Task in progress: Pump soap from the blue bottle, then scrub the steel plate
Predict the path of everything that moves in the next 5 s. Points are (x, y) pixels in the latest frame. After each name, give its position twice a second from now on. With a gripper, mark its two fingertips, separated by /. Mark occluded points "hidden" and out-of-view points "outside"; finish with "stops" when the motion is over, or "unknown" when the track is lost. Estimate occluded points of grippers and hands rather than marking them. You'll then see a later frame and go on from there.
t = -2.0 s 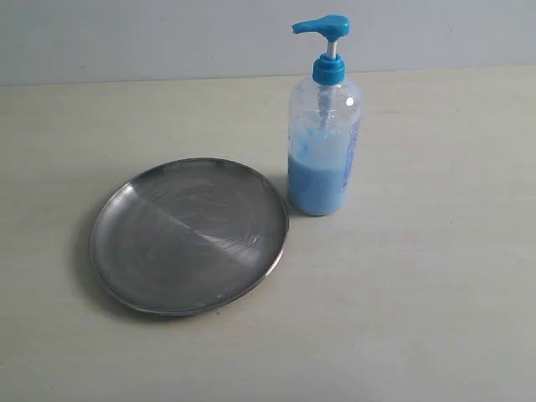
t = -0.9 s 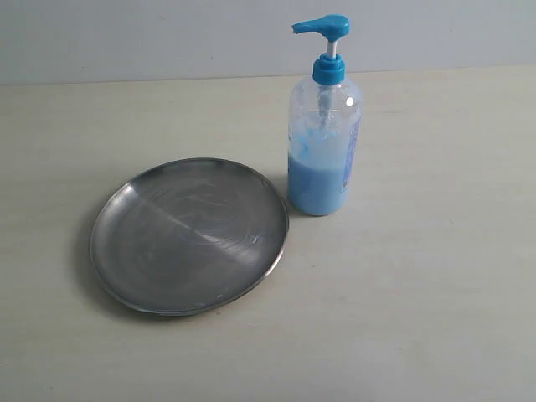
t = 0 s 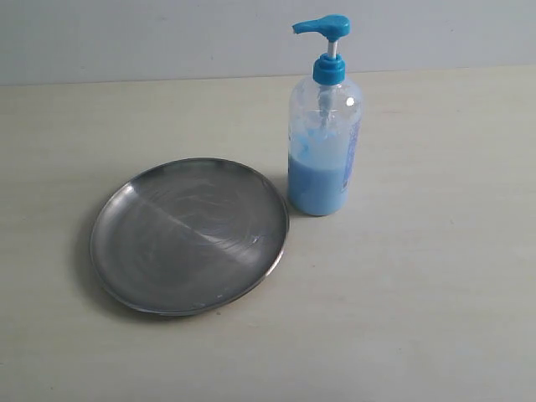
robot's right gripper: outside outside outside outside outside outside outside (523, 129)/(527, 128) (408, 206)/(409, 205) (382, 275)/(382, 275) (371, 242)/(371, 241)

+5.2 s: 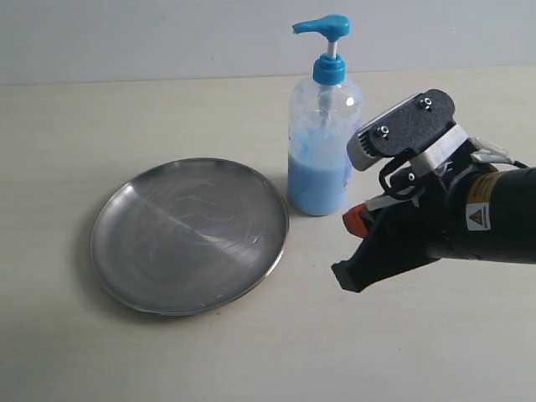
blue soap pump bottle: (324, 131) (324, 131) (324, 131) (324, 131) (324, 131) (324, 130) (323, 129) (321, 128) (308, 134) (288, 145) (290, 144)
robot's right gripper: (350, 224)/(351, 224) (332, 198)/(333, 198) (369, 180)/(370, 179) (322, 211)/(394, 180) (292, 182)/(362, 151) (286, 146)/(358, 127) (284, 123)/(344, 114) (283, 127)/(343, 111) (273, 139)/(331, 112) (252, 154)/(307, 118) (255, 153)/(310, 117)

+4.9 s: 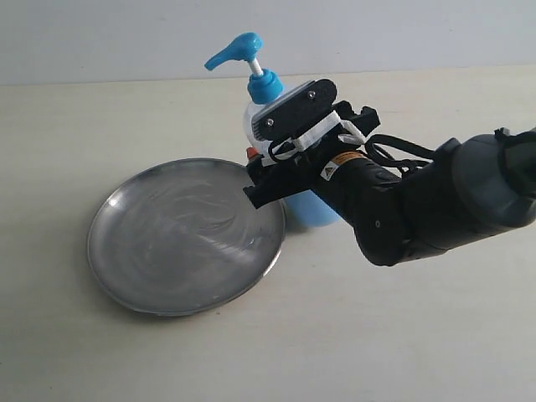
robot's left gripper: outside outside outside outside outside outside outside outside (26, 180)/(27, 180) (41, 116)/(42, 116) (95, 54)/(95, 54)

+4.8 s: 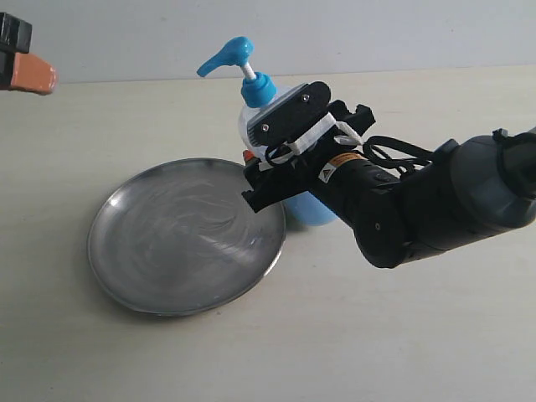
robot's left gripper: (52, 77)/(53, 77) (153, 29)/(154, 29) (223, 2)/(224, 2) (236, 24)/(237, 24) (240, 32)/(241, 32) (243, 37)/(244, 37) (268, 73)/(269, 73) (245, 8)/(246, 8) (241, 36)/(241, 37) (243, 24)/(243, 24) (244, 32)/(244, 32)

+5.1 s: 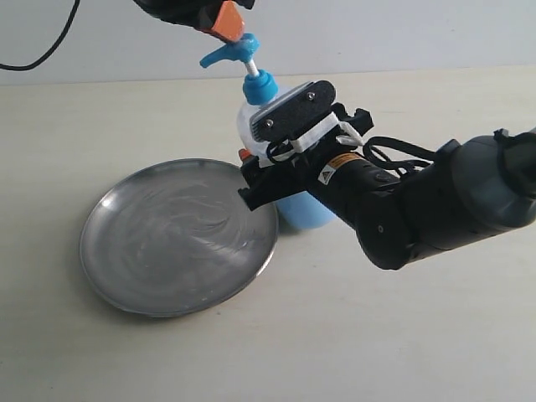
blue soap pump bottle: (283, 145) (283, 148) (287, 151) (287, 150) (289, 147) (302, 144) (314, 141) (327, 140) (338, 142) (343, 142) (343, 142)
robot's left gripper: (247, 34)/(247, 34) (250, 55)/(250, 55) (258, 75)/(259, 75) (259, 59)/(260, 59) outside outside outside (120, 29)/(121, 29) (100, 64)/(101, 64) (95, 52)/(96, 52) (94, 49)/(94, 50)
robot's right gripper: (244, 155)/(299, 119) (243, 157)/(297, 119) (245, 157)/(300, 120) (250, 155)/(305, 119) (249, 156)/(304, 118) (260, 148)/(319, 120) (274, 140)/(336, 120) (297, 127)/(363, 116) (297, 138)/(362, 125) (302, 135)/(367, 127) (298, 119)/(377, 110)

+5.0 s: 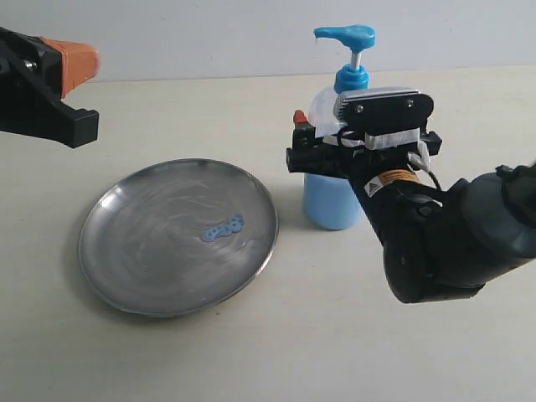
robot's left gripper: (94, 49)/(94, 50) (92, 47)/(94, 47) (92, 47)/(94, 47) (120, 95)/(121, 96) (158, 238)/(159, 238) (177, 278)/(178, 279) (221, 217)/(222, 217) (229, 232)/(229, 232) (239, 230)/(240, 230) (243, 225)/(244, 225) (210, 231)/(210, 231)
robot's right gripper: (298, 119)/(377, 110) (298, 66)/(389, 47) (326, 105)/(415, 79) (396, 188)/(413, 180) (375, 349)/(375, 348) (456, 219)/(457, 219) (467, 178)/(468, 178) (460, 181)/(460, 181) stops

